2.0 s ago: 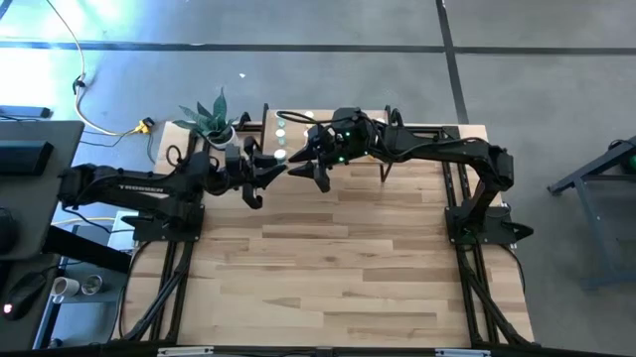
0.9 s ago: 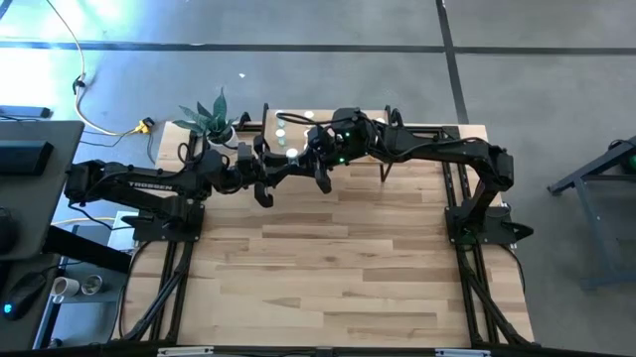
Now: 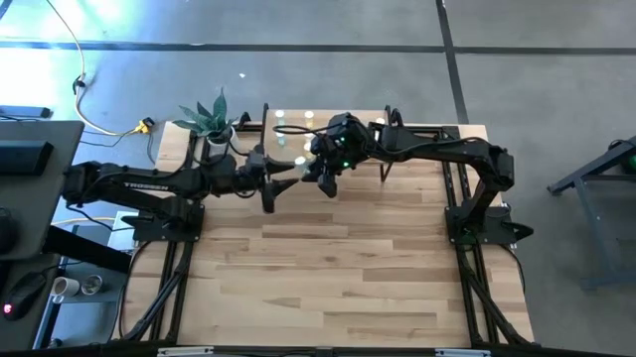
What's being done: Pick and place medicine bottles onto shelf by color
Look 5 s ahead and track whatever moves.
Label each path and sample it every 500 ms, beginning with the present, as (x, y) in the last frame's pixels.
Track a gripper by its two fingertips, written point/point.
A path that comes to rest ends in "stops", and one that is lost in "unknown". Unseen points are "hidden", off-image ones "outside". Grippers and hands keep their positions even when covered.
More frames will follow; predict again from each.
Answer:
green medicine bottle with white cap: (302, 166) (306, 174) (303, 194) (300, 221) (294, 224) (295, 225) (296, 225) (297, 226) (295, 226) (292, 222) (285, 200)
robot's left gripper: (296, 167)/(299, 179) (283, 159)/(285, 170) (283, 175)/(283, 185) (278, 202)/(275, 211) (282, 204)/(280, 213) (289, 218)/(286, 227) (296, 219)/(293, 228) (294, 223)/(293, 229) (294, 223)/(292, 229) (290, 221)/(288, 227) (287, 201)/(286, 207)
robot's right gripper: (302, 178)/(303, 174) (309, 188)/(310, 184) (306, 208)/(308, 204) (304, 234)/(306, 230) (296, 238)/(298, 234) (297, 239)/(299, 235) (298, 240)/(299, 236) (297, 240)/(299, 236) (296, 239)/(298, 235) (298, 233)/(302, 225) (305, 214)/(309, 207)

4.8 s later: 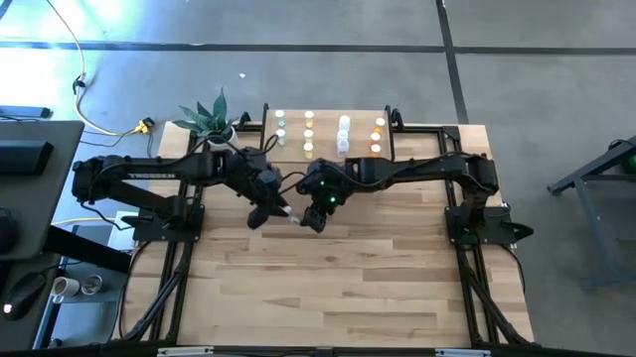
green medicine bottle with white cap: (291, 215) (277, 176) (270, 149) (276, 143) (280, 147) (280, 150) (280, 151) (280, 151) hidden (280, 151) (280, 151)
robot's left gripper: (289, 210)/(288, 216) (279, 176)/(280, 183) (262, 138)/(265, 144) (271, 141)/(275, 148) (278, 147)/(282, 153) (277, 147)/(280, 153) (277, 146)/(280, 152) (276, 144)/(282, 154) (280, 134)/(286, 144) (265, 114)/(272, 126) (256, 146)/(261, 157)
robot's right gripper: (301, 224)/(305, 216) (309, 192)/(313, 185) (320, 165)/(324, 157) (327, 150)/(331, 143) (331, 152)/(335, 144) (331, 153)/(335, 145) (332, 153)/(336, 145) (332, 153)/(336, 145) (332, 154)/(336, 146) (328, 157)/(332, 149) (300, 151)/(303, 143)

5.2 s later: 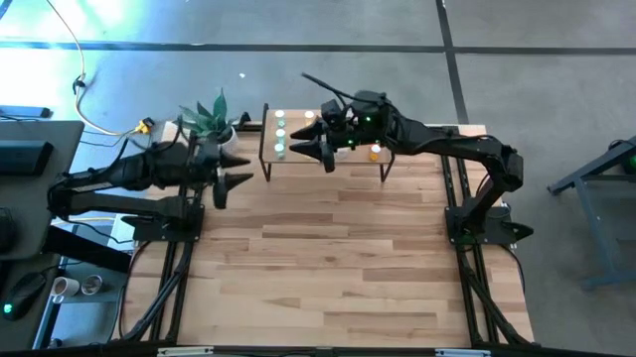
robot's left gripper: (252, 160)/(255, 172) (246, 189)/(245, 201) (252, 199)/(251, 211) stops
robot's right gripper: (291, 148)/(292, 138) (283, 155)/(283, 146) (324, 141)/(324, 130) (391, 139)/(394, 125) (392, 168)/(395, 158) (395, 180)/(398, 171) (394, 188)/(397, 180) (393, 192)/(397, 185) stops

